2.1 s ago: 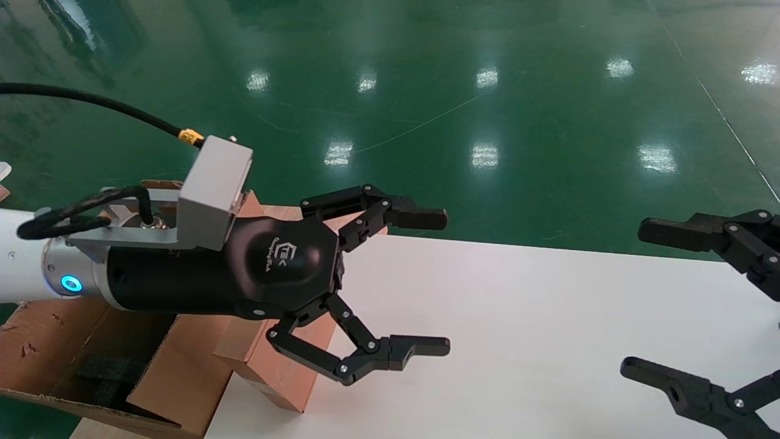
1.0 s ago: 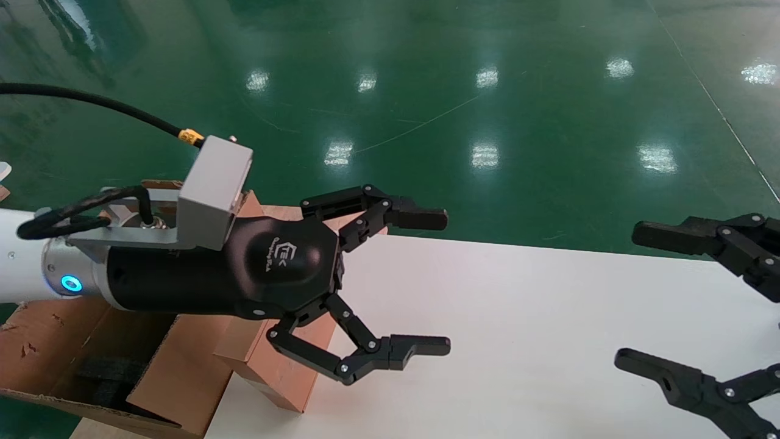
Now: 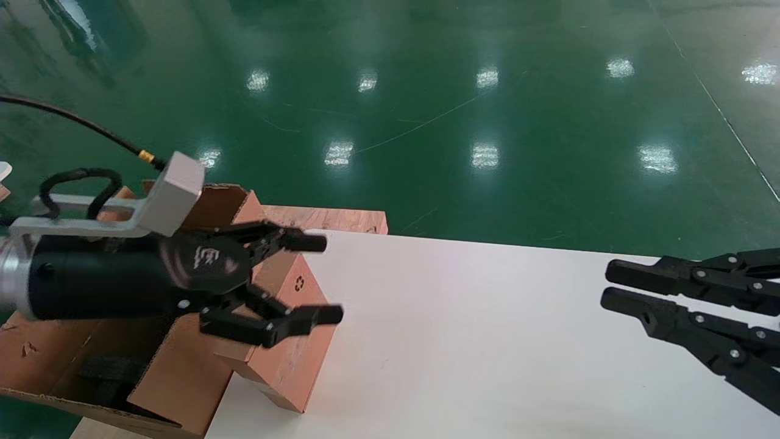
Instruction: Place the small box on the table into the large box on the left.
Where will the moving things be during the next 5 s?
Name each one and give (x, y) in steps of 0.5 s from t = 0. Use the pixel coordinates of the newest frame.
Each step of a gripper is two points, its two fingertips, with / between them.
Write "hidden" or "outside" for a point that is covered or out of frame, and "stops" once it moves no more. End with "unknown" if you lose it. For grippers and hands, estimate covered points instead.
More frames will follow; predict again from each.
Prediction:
left gripper: (325, 244)/(341, 315) (296, 274)/(308, 344) (256, 294)/(268, 359) (197, 301)/(218, 354) (158, 300)/(187, 342) (149, 288)/(184, 325) (180, 265)/(213, 300) (221, 239)/(249, 273) (244, 235)/(273, 267) (260, 246)/(289, 275) (268, 265)/(299, 290)

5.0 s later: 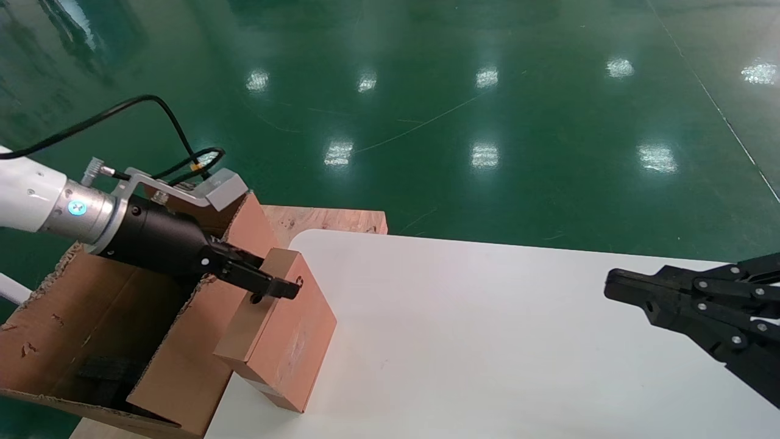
small cardboard box: (278, 329) (278, 329) (278, 329) (278, 329) (277, 331) (275, 334) (239, 171) (150, 136) (94, 187) (74, 209) (54, 232)
left gripper: (268, 265)/(299, 290) (258, 279)/(288, 306) (261, 283)/(291, 311) (265, 280)/(296, 307) (267, 281)/(291, 304) (268, 282)/(283, 298) (223, 131)/(238, 143) (133, 98)/(145, 105) (72, 148)/(82, 154) (42, 176)/(51, 182) (12, 203)/(21, 209)
right gripper: (607, 280)/(604, 289) (607, 280)/(604, 289) (607, 280)/(604, 289) (608, 271)/(603, 298) (618, 253)/(607, 322) (633, 233)/(615, 354) (640, 230)/(623, 363) stops

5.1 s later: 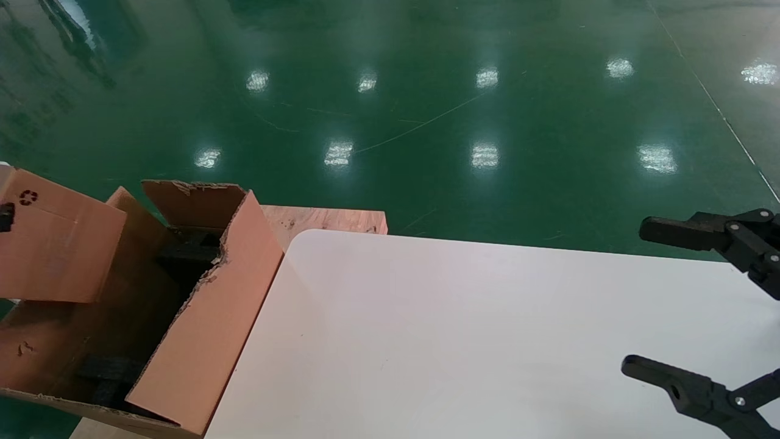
small cardboard box: (50, 237) (49, 277) (32, 291) (53, 275) (59, 285) (56, 303) (54, 310) (64, 311) (144, 324) (161, 330) (161, 330)
left gripper: (6, 209)/(15, 215) (12, 248)/(21, 256) (0, 262)/(0, 271) (16, 246)/(26, 255) (24, 254)/(35, 266) (20, 271)/(32, 283) (17, 276)/(32, 290) (5, 267)/(43, 288) (0, 263)/(49, 288) (37, 226)/(90, 241) (126, 175)/(169, 205)

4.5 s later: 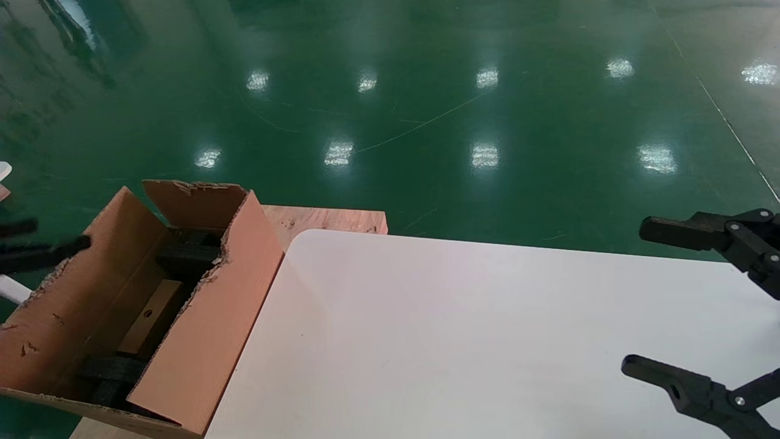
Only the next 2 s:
left gripper: (37, 226)/(90, 241) (126, 175)/(169, 205) (215, 125)/(249, 169) (296, 136)/(321, 198) (375, 163)/(391, 243)

